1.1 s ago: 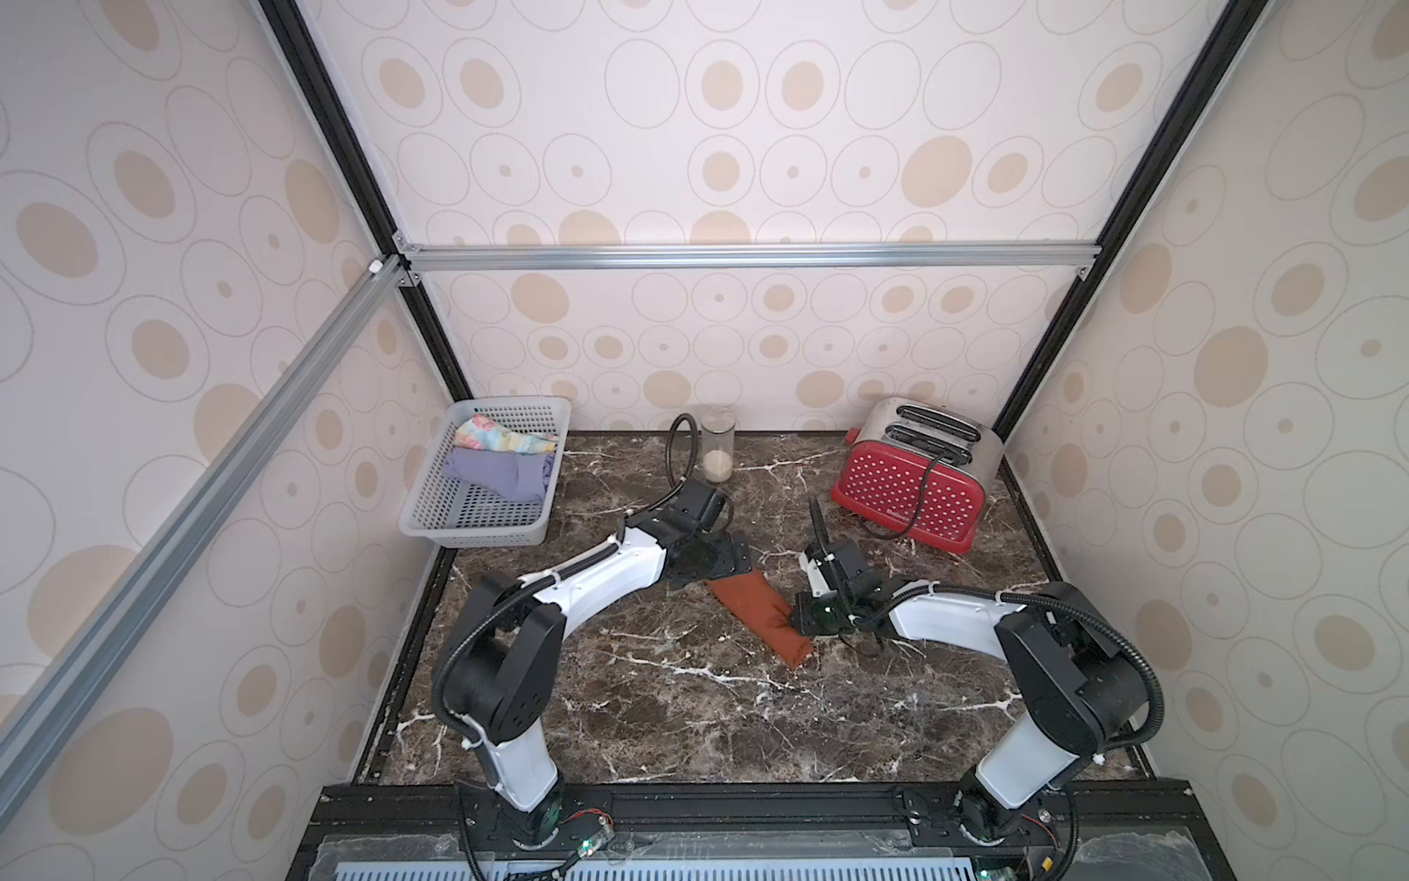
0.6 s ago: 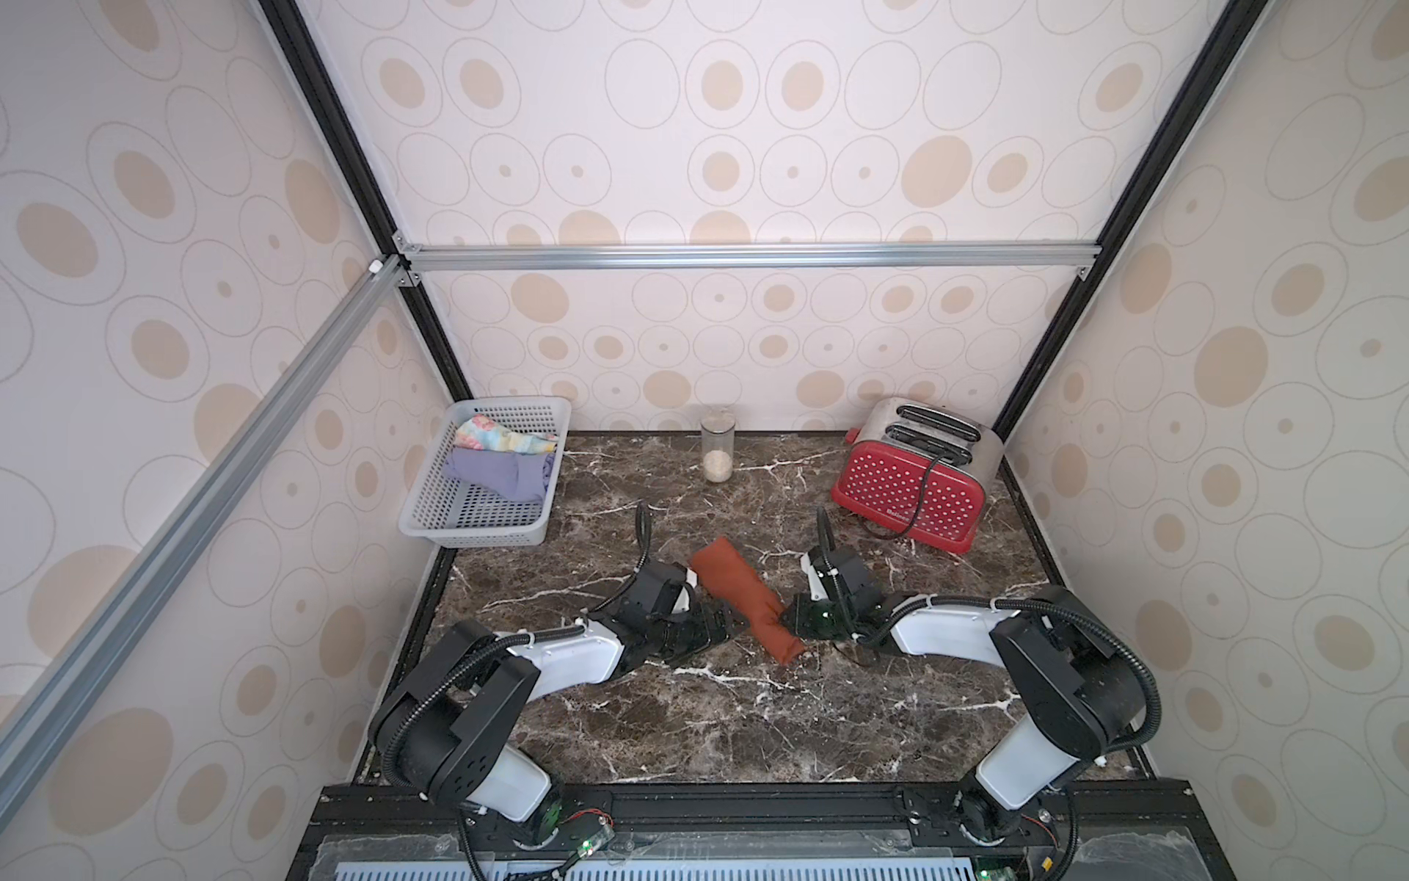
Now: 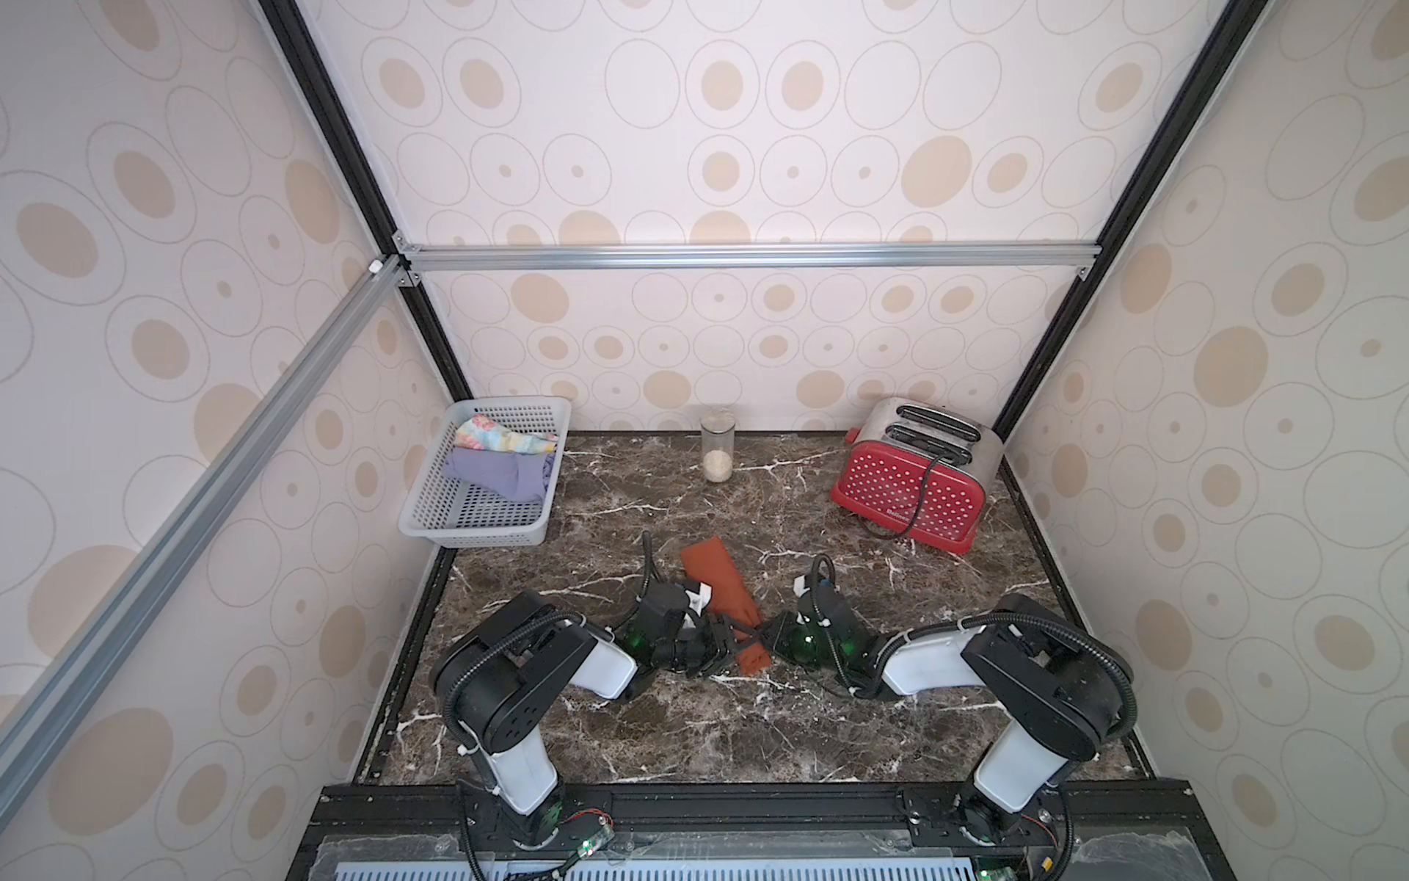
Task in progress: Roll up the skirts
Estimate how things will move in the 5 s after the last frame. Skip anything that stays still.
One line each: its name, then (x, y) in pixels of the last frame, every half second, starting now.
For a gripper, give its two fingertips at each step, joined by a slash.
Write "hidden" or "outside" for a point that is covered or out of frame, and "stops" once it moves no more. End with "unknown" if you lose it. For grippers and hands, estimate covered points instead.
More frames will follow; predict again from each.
rust-orange rolled skirt: (724, 599) (703, 581) (674, 538) (619, 444) (530, 466) (507, 492) (501, 501) (498, 509) (491, 524) (482, 524) (471, 524)
robot's left gripper: (742, 652)/(757, 639) (737, 634)/(742, 631) (679, 563)/(685, 559) (623, 446)/(628, 441) (537, 478)/(539, 471) (522, 497)/(524, 491) (521, 496)/(523, 487) (518, 518)/(530, 480) (497, 517)/(518, 471) (460, 516)/(503, 472) (508, 569)/(561, 542)
robot's right gripper: (756, 633)/(759, 635) (754, 626)/(760, 631) (784, 641)/(797, 650) (805, 653)/(818, 662) (804, 661)/(818, 668) (797, 655)/(810, 662) (809, 608)/(824, 614) (860, 580)/(877, 589) (870, 564)/(891, 574) (924, 545)/(954, 565) (942, 576)/(998, 601)

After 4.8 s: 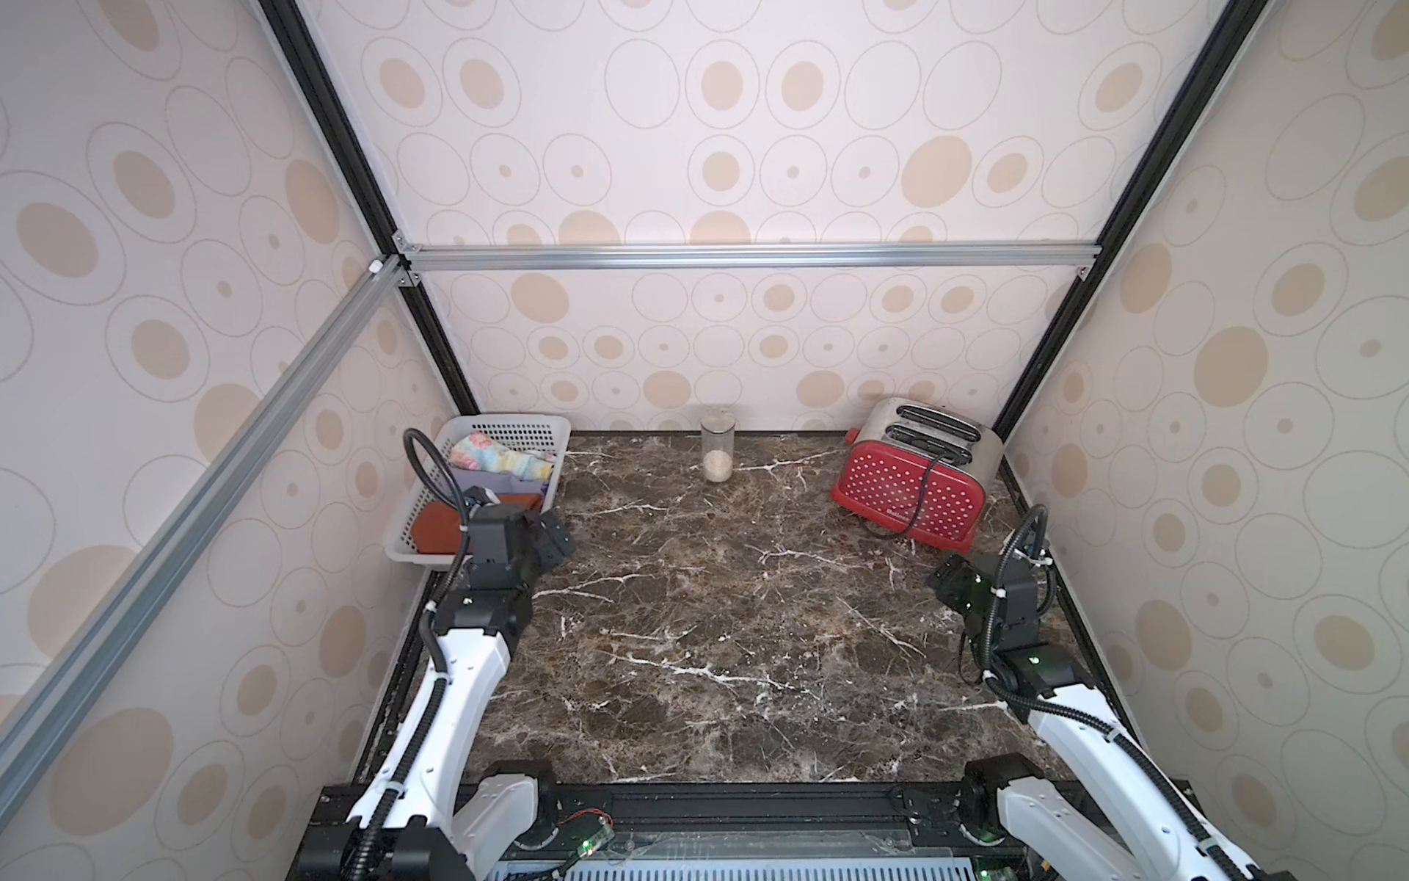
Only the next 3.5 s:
robot's right gripper: (948, 551)/(993, 580) (926, 574)/(984, 585) (900, 555)/(956, 557) (902, 539)/(956, 543) (902, 546)/(956, 550) (901, 546)/(955, 551) (902, 547)/(956, 552) (910, 533)/(964, 541)

